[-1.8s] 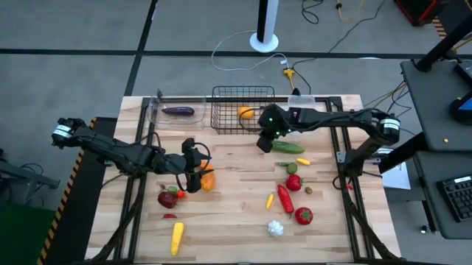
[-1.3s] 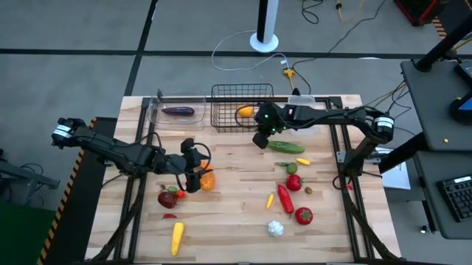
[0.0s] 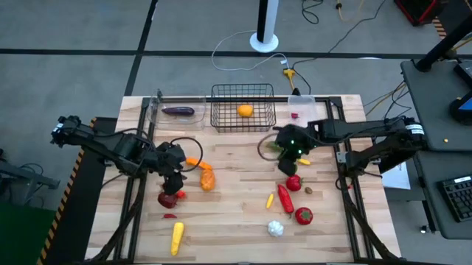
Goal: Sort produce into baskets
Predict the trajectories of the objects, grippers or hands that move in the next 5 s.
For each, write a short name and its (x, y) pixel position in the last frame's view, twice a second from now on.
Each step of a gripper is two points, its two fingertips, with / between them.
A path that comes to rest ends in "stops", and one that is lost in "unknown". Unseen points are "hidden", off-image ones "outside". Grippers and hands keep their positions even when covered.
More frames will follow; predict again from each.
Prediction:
orange carrot: (198, 163) (198, 163) (198, 163) (198, 163) (198, 163) (198, 163) (199, 163) (199, 163) (200, 157) (197, 140) (184, 113)
robot's left gripper: (183, 169)/(186, 178) (186, 169)/(188, 179) (189, 169)/(188, 180) (192, 168)/(193, 178) (194, 159)/(194, 171) (194, 157)/(194, 169) (195, 158)/(195, 169) (195, 160)/(196, 166) (194, 158)/(195, 163) (193, 135)/(194, 140) (173, 111)/(175, 115)
robot's right gripper: (278, 161)/(278, 161) (280, 169)/(281, 169) (275, 162)/(275, 162) (269, 163)/(271, 156) (267, 164)/(270, 152) (267, 164)/(270, 152) (267, 164)/(270, 152) (267, 164)/(270, 152) (266, 164)/(269, 152) (262, 163)/(264, 151) (261, 163)/(263, 151)

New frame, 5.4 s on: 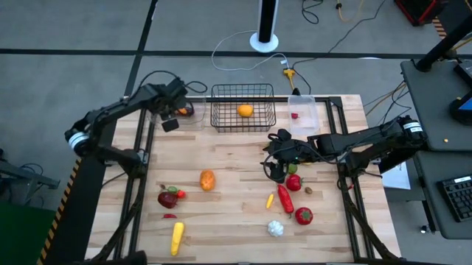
robot's left gripper: (168, 109)/(169, 112) (174, 110)/(175, 114) (174, 110)/(175, 116) (175, 107)/(177, 114) (184, 114)/(187, 121) (199, 136)/(202, 144) (203, 150)/(206, 159) stops
robot's right gripper: (261, 163)/(263, 151) (261, 163)/(263, 151) (260, 163)/(263, 150) (260, 163)/(263, 150) (259, 162)/(261, 149) (260, 162)/(264, 150) (277, 168)/(279, 158) (280, 169)/(281, 159) (281, 167)/(282, 158) (281, 165)/(281, 162) (275, 163)/(275, 163)

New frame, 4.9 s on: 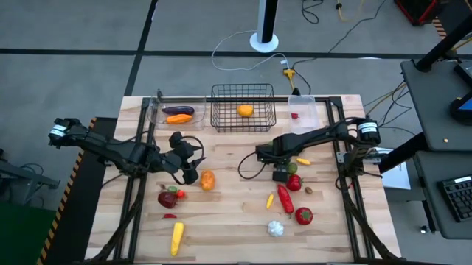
robot's left gripper: (202, 149)/(205, 157) (202, 149)/(205, 157) (202, 149)/(206, 157) (202, 148)/(206, 157) (203, 148)/(206, 156) (203, 148)/(206, 156) (203, 148)/(206, 156) (204, 146)/(208, 154) (205, 141)/(209, 150) (206, 157)/(209, 166) (205, 161)/(210, 170)
robot's right gripper: (278, 164)/(278, 163) (263, 154)/(263, 153) (276, 119)/(276, 118) (303, 108)/(303, 108) (301, 109)/(301, 109) (303, 110)/(304, 109) (298, 108)/(303, 106) (276, 111)/(279, 107) (268, 121)/(270, 116) (259, 124)/(262, 117) (260, 134)/(263, 125)

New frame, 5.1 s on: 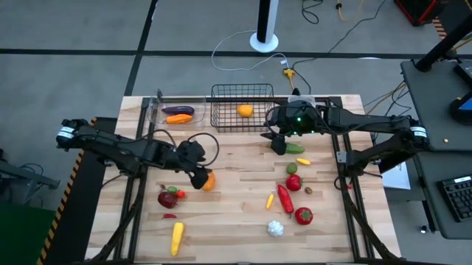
red pomegranate: (294, 183) (294, 183) (294, 183) (294, 183) (294, 183) (294, 183) (294, 183) (294, 184) (294, 185) (289, 180) (267, 151)
robot's left gripper: (206, 160)/(212, 170) (204, 160)/(212, 171) (204, 160)/(211, 173) (205, 157)/(211, 171) (205, 153)/(210, 168) stops
robot's right gripper: (261, 135)/(263, 125) (270, 142)/(273, 133) (293, 165)/(298, 157) (296, 178)/(307, 170) (291, 184)/(306, 176) (287, 183)/(302, 175) (286, 184)/(302, 178) (285, 186)/(300, 181) (286, 187)/(299, 182) (283, 183)/(295, 178) (258, 155)/(268, 145)

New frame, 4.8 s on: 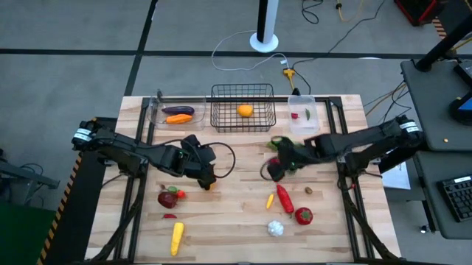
red pomegranate: (276, 165) (254, 130) (247, 103) (256, 103) (257, 105) (259, 108) stops
robot's left gripper: (208, 150)/(214, 163) (206, 156)/(213, 171) (192, 153)/(200, 166) (188, 152)/(197, 165) (189, 151)/(198, 164) (189, 151)/(198, 163) (190, 151)/(199, 164) (197, 155)/(205, 168) (209, 160)/(216, 174) (214, 162)/(220, 177) (218, 179)/(223, 195)
robot's right gripper: (268, 168)/(278, 160) (247, 134)/(255, 122) (242, 112)/(252, 102) (250, 108)/(259, 99) (251, 110)/(259, 101) (251, 111)/(260, 101) (249, 108)/(259, 97) (250, 125)/(256, 109) (271, 164)/(271, 145) (275, 186)/(276, 168) (277, 205)/(273, 186)

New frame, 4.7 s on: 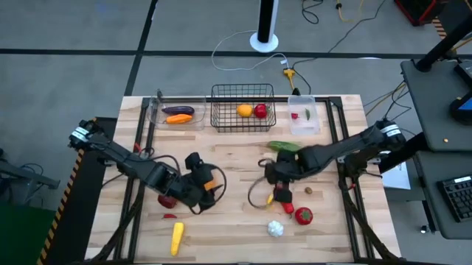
yellow baby corn: (270, 201) hidden hidden hidden hidden hidden hidden hidden hidden hidden (304, 119)
robot's left gripper: (217, 169)/(223, 185) (219, 180)/(224, 196) stops
robot's right gripper: (275, 193)/(276, 175) (276, 209)/(269, 191) (276, 207)/(270, 196) (272, 206)/(268, 198) (270, 203)/(269, 202) (265, 192)/(265, 192) (274, 143)/(274, 142) (298, 111)/(299, 111) (304, 116)/(305, 116) (301, 117)/(306, 115) (297, 115)/(303, 111)

